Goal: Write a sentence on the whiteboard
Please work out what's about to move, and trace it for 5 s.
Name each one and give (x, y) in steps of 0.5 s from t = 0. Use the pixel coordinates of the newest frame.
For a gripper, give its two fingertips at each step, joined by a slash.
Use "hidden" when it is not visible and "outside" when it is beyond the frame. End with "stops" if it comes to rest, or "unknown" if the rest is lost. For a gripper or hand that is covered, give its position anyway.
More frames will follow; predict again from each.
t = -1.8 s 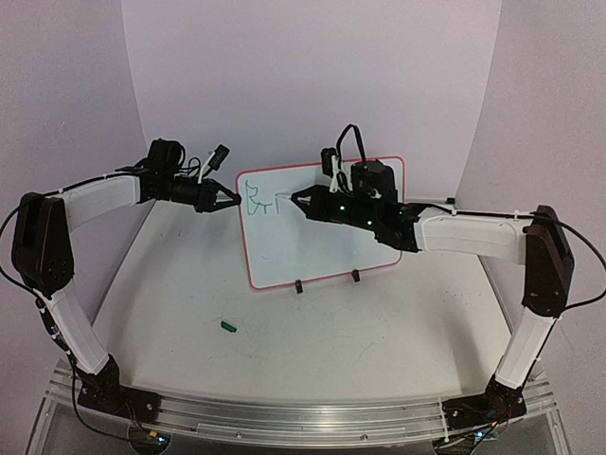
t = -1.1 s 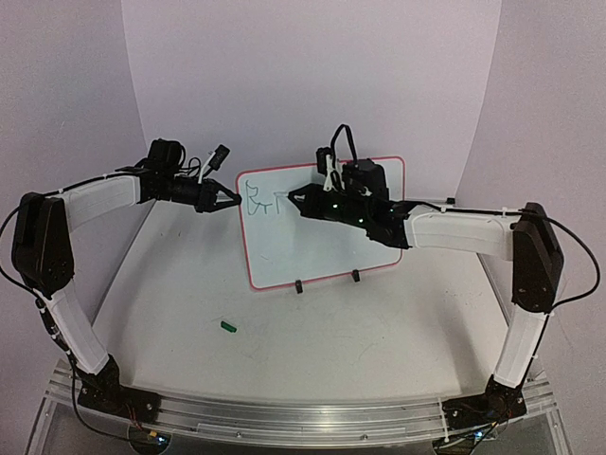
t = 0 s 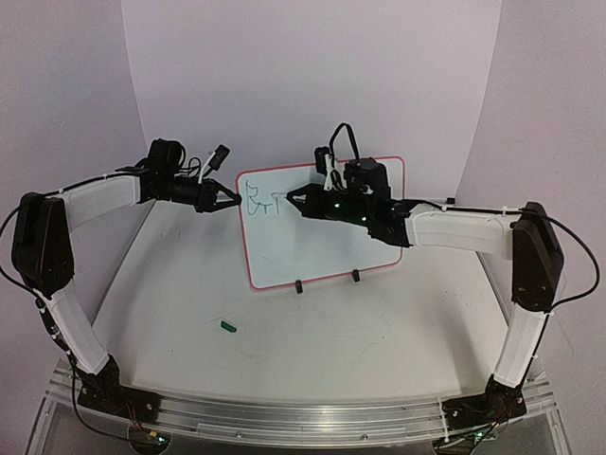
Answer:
white marker pen: (289, 196) (300, 186) (302, 196) (303, 205) (302, 203) (298, 201) (298, 209) (302, 203) (303, 210) (297, 224) (302, 203)
right gripper: (287, 193)/(287, 199) (298, 182)/(298, 187) (300, 193)/(300, 198) (301, 203)/(301, 208) (300, 200)/(300, 206) (296, 198)/(296, 204) (296, 206)/(296, 212) (300, 200)/(300, 206) (301, 207)/(301, 213) (295, 221)/(295, 227) (300, 200)/(300, 205)

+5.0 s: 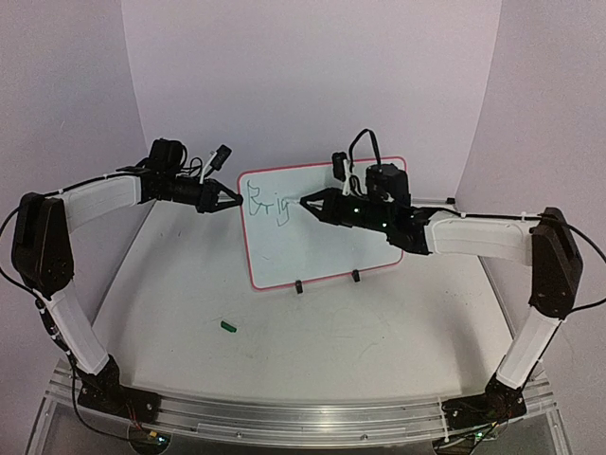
white marker pen: (302, 202) (308, 190) (307, 187) (308, 200) (309, 208) (309, 203) (313, 199) (316, 209) (318, 206) stops
right gripper: (300, 198)/(300, 204) (306, 186)/(306, 191) (306, 183)/(305, 189) (306, 197)/(306, 202) (307, 204)/(307, 210) (307, 200)/(307, 205) (312, 197)/(311, 202) (314, 206)/(314, 211) (317, 202)/(316, 207) stops

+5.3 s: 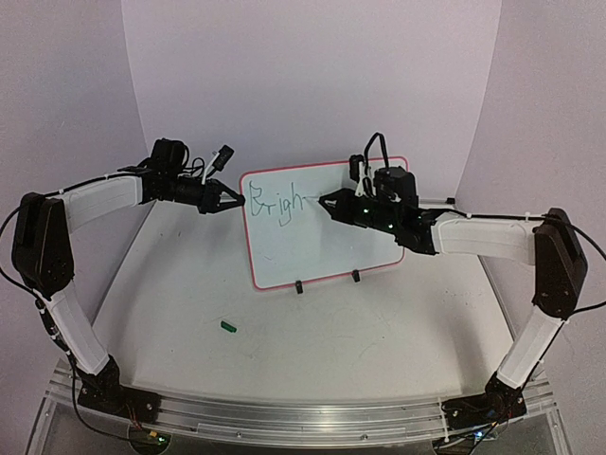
white marker pen: (321, 201) (328, 199) (327, 191) (325, 192) (325, 200) (327, 209) (332, 203) (349, 201) (364, 202) (361, 206) (355, 204)
right gripper: (319, 197)/(319, 203) (326, 196)/(325, 202) (326, 188)/(325, 193) (324, 189)/(323, 195) (323, 197)/(323, 202) (326, 205)/(325, 211) (330, 199)/(330, 205) (347, 198)/(346, 203) (362, 198)/(361, 204) (359, 202)/(359, 208) (353, 201)/(353, 207)

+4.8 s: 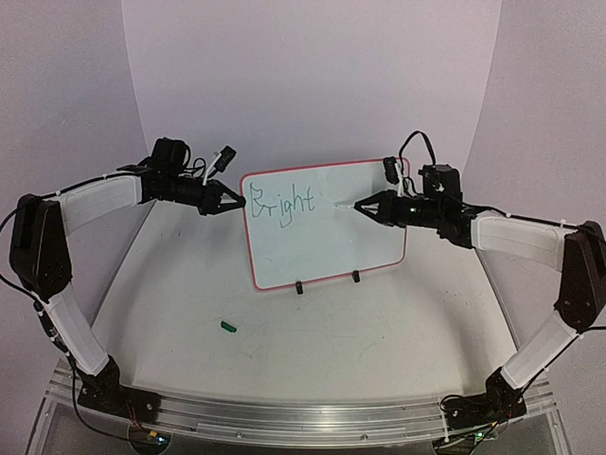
white marker pen: (356, 207) (352, 201) (348, 197) (348, 199) (349, 200) (350, 198) (352, 203) (353, 204) (355, 195) (357, 195) (359, 199)

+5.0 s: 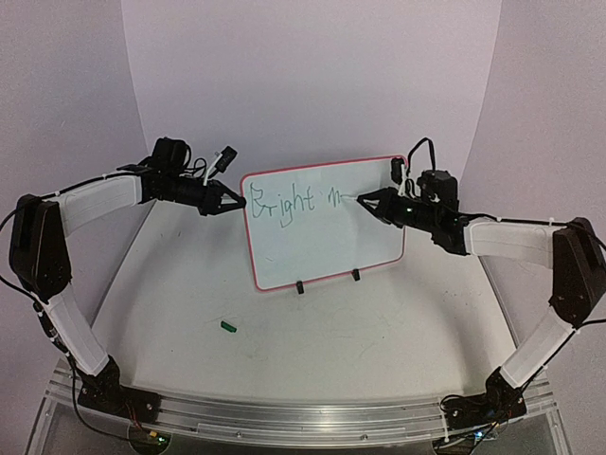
white marker pen: (359, 199) (363, 192) (362, 195) (360, 193) (360, 198) (362, 197) (362, 195) (362, 193) (368, 191) (371, 195) (371, 199)
right gripper: (358, 196)/(357, 202) (362, 188)/(361, 194) (360, 192)/(359, 197) (359, 190)/(358, 196) (358, 196)/(358, 201) (360, 194)/(359, 200) (361, 192)/(360, 198) (362, 189)/(361, 195) (366, 187)/(365, 193) (369, 192)/(368, 197) (369, 197)/(368, 202)

